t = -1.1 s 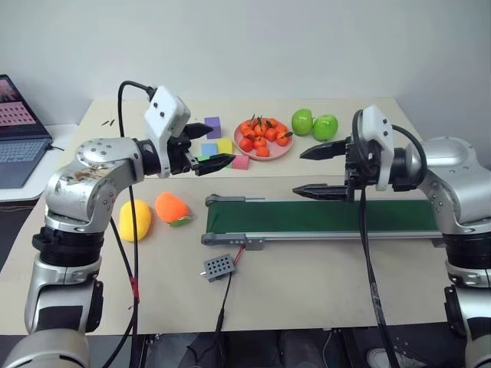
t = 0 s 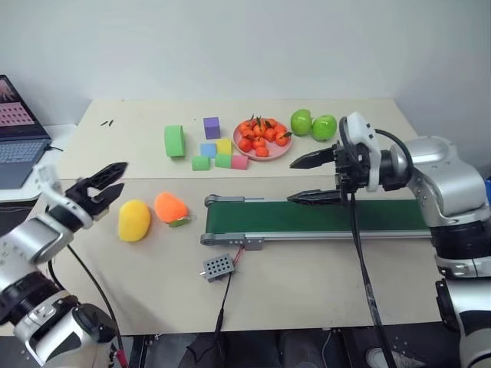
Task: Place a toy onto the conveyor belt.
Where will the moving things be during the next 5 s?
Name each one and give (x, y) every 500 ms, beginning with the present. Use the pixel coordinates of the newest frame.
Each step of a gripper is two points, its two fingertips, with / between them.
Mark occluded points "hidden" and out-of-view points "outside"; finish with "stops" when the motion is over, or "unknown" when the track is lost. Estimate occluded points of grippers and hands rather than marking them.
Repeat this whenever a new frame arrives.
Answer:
yellow plush toy: (134, 220) (134, 220) (134, 220) (136, 220) (140, 216) (135, 206) (158, 189) (199, 193) (239, 196) (237, 212) (263, 218)
left gripper: (127, 163)/(124, 183) (107, 197)/(113, 221) (107, 222)/(116, 247) (122, 217)/(130, 241) (135, 217)/(139, 234) (132, 211)/(130, 222) (155, 193)/(152, 203) (194, 193)/(191, 204) (233, 194)/(229, 205) (230, 209)/(226, 222) (229, 190)/(226, 224)
right gripper: (289, 166)/(286, 199) (288, 168)/(287, 200) (287, 169)/(287, 202) (291, 167)/(292, 199) (299, 166)/(298, 199) (299, 166)/(298, 199) (299, 167)/(298, 200) (302, 169)/(299, 201) stops

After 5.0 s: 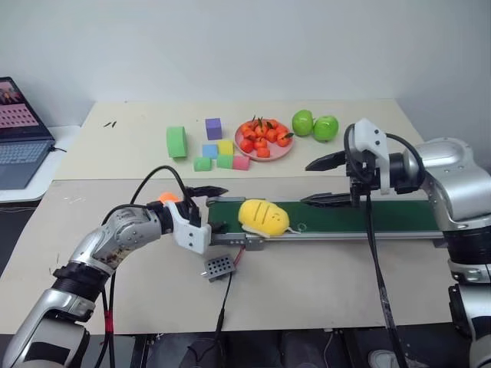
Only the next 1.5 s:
yellow plush toy: (263, 218) (311, 217) (357, 217) (402, 215)
left gripper: (229, 190)/(226, 224) (204, 158)/(222, 188) (214, 165)/(230, 193) (228, 153)/(245, 182)

